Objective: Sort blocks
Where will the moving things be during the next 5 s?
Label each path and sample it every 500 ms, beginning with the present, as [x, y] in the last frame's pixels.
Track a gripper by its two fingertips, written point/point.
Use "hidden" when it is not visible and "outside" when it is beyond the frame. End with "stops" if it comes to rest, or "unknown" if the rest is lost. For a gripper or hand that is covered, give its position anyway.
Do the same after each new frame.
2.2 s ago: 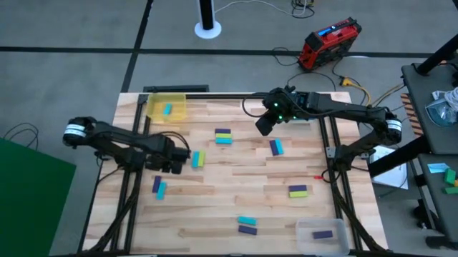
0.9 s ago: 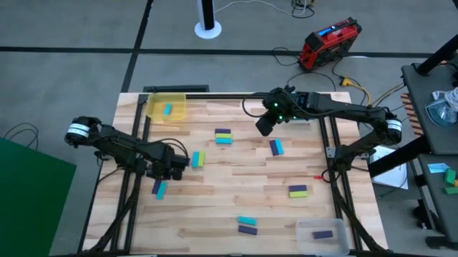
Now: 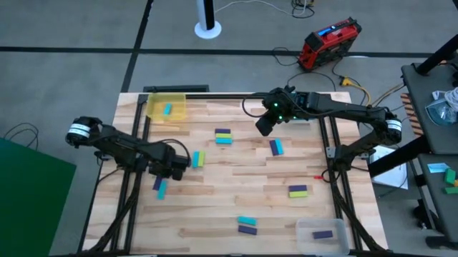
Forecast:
purple block: [158, 182] [190, 160] [223, 139] [230, 141] [220, 160] [210, 178] [201, 181] stops
left gripper: [155, 176]/[162, 178] [190, 156]/[194, 153] [224, 135]/[225, 129] [239, 127]/[239, 120] [240, 128]/[240, 122] [241, 128]/[242, 124] [210, 147]/[211, 136] [197, 173]/[201, 160] [197, 184]/[201, 171] [198, 186]/[202, 175] [199, 183]/[201, 177]
right gripper: [270, 119]/[280, 125] [273, 117]/[277, 126] [276, 115]/[275, 126] [276, 117]/[272, 129] [272, 120]/[268, 132] [269, 124]/[265, 136] [258, 133]/[255, 145] [258, 133]/[254, 144] stops

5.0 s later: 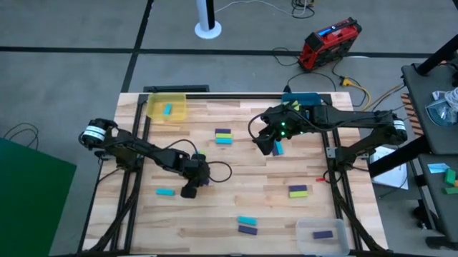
purple block: [200, 181] hidden [228, 141] [237, 144] [239, 144] [240, 143] hidden hidden hidden hidden [308, 235]
left gripper: [199, 183]/[201, 177] [211, 176]/[213, 170] [231, 151]/[232, 144] [239, 148]/[239, 143] [239, 147]/[239, 141] [239, 147]/[239, 140] [236, 148]/[236, 138] [233, 149]/[233, 137] [231, 147]/[231, 134] [227, 143]/[228, 131] [224, 138]/[224, 128]
right gripper: [258, 133]/[253, 141] [260, 143]/[258, 153] [250, 143]/[250, 155] [242, 139]/[242, 149] [241, 140]/[241, 148] [250, 151]/[251, 157] [273, 179]/[276, 183] [296, 206]/[301, 209] [302, 210]/[307, 214] [282, 181]/[283, 185] [262, 151]/[260, 157]

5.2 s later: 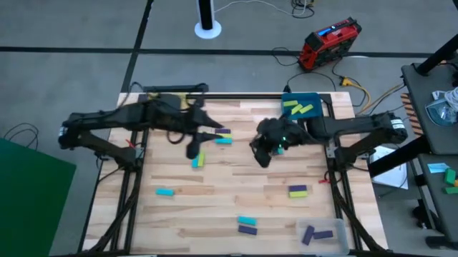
cyan block: [165, 192] [165, 192] [165, 192] [165, 192] [165, 192] hidden hidden [167, 191] [172, 161] hidden hidden
left gripper: [223, 136]/[223, 127] [207, 142]/[210, 132] [192, 147]/[198, 137] [175, 168]/[180, 155] [165, 188]/[169, 175] [164, 196]/[167, 184] [165, 196]/[167, 188] [166, 195]/[168, 188] [170, 164]/[174, 158] [161, 114]/[167, 111] [163, 102]/[169, 102]
right gripper: [254, 139]/[250, 146] [262, 134]/[264, 141] [270, 129]/[277, 136] [273, 127]/[282, 133] [273, 127]/[282, 133] [273, 127]/[282, 133] [273, 127]/[282, 133] [274, 127]/[282, 133] [274, 124]/[282, 130] [272, 119]/[281, 126] [272, 119]/[281, 125]

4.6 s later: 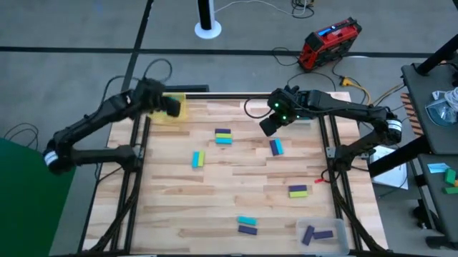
left gripper: [159, 104]/[165, 102] [164, 102]/[170, 102] [167, 101]/[173, 102] stops
right gripper: [272, 119]/[281, 125] [272, 119]/[281, 125] [272, 119]/[281, 125] [272, 119]/[281, 125] [273, 123]/[281, 129] [275, 132]/[283, 138] [278, 142]/[285, 148] [275, 145]/[282, 149] [272, 144]/[277, 145] [272, 146]/[277, 146] [266, 147]/[276, 146]

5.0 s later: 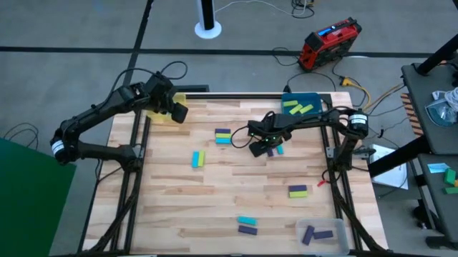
purple block: [269, 148] [269, 148] hidden hidden hidden hidden hidden [324, 245] stops
left gripper: [162, 106]/[174, 101] [162, 106]/[174, 101] [162, 106]/[174, 101] [162, 107]/[174, 101] [162, 107]/[174, 102] [162, 108]/[174, 102] [163, 109]/[174, 104] [166, 118]/[177, 111] [172, 136]/[183, 129] [180, 151]/[191, 145] [189, 157]/[198, 154]
right gripper: [266, 147]/[276, 146] [266, 148]/[272, 147] [263, 147]/[269, 146] [283, 179]/[288, 181] [304, 212]/[307, 216] [320, 236]/[322, 244] [305, 212]/[310, 223] [275, 164]/[280, 174] [261, 132]/[263, 144] [263, 125]/[270, 135] [267, 121]/[277, 128]

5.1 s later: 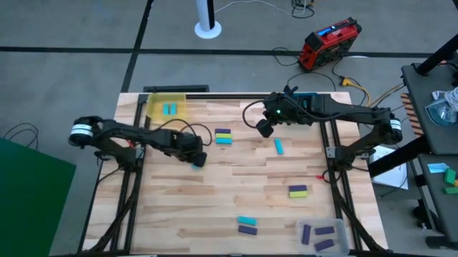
cyan block: [195, 159] [196, 159] [197, 159] [197, 159] [196, 159] [194, 160] [189, 164] [187, 124] hidden [170, 106] [182, 108]
left gripper: [190, 158]/[199, 156] [195, 160]/[201, 158] [196, 159]/[202, 158] [192, 159]/[202, 158] [191, 159]/[202, 159] [191, 160]/[198, 159] [186, 163]/[192, 163] [183, 123]/[190, 121] [163, 99]/[170, 99] [164, 102]/[172, 102] [163, 98]/[176, 99]

